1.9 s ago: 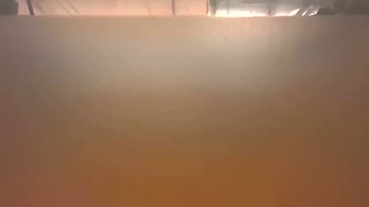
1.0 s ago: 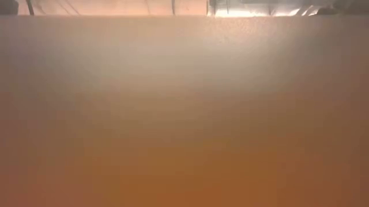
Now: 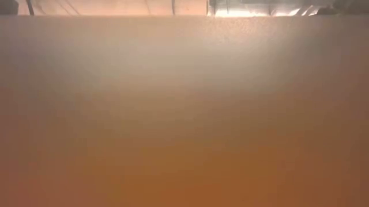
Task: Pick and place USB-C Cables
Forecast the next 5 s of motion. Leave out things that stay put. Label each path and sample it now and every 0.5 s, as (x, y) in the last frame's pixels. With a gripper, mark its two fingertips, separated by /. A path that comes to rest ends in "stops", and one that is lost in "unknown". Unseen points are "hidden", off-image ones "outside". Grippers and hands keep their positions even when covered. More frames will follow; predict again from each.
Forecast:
right gripper: outside outside (278, 6)/(284, 9) (274, 9)/(279, 12) (268, 7)/(274, 11) (262, 5)/(268, 10) (257, 20)/(264, 22) outside outside outside outside

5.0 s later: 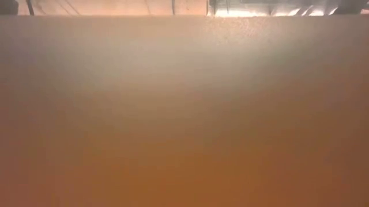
black coiled cable: hidden hidden hidden hidden (229, 26) (210, 31) (228, 31) (219, 17) (188, 70) (180, 92) (177, 104)
right gripper: outside outside outside outside (245, 43)/(254, 43) (227, 61)/(237, 61) (220, 58)/(234, 58) (229, 38)/(246, 38) outside outside outside

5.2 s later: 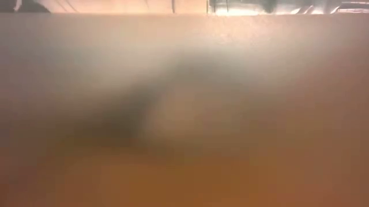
left gripper: outside (84, 16)/(78, 18) (82, 15)/(76, 18) (81, 15)/(75, 17) (81, 15)/(75, 17) (83, 10)/(78, 12) (85, 8)/(80, 10) (88, 8)/(84, 10) (93, 8)/(88, 10) (118, 9)/(112, 11) outside

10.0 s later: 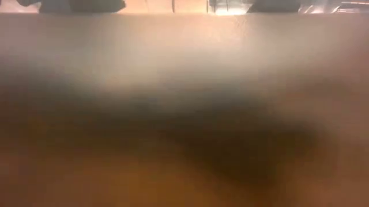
dark bundled cable with tag: (190, 129) (202, 148) stops

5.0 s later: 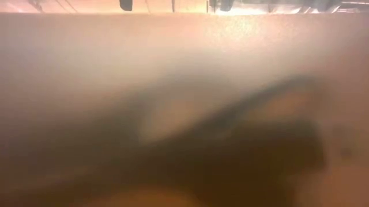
white coiled cable: hidden hidden hidden hidden (216, 10) (220, 36) (222, 53) stops

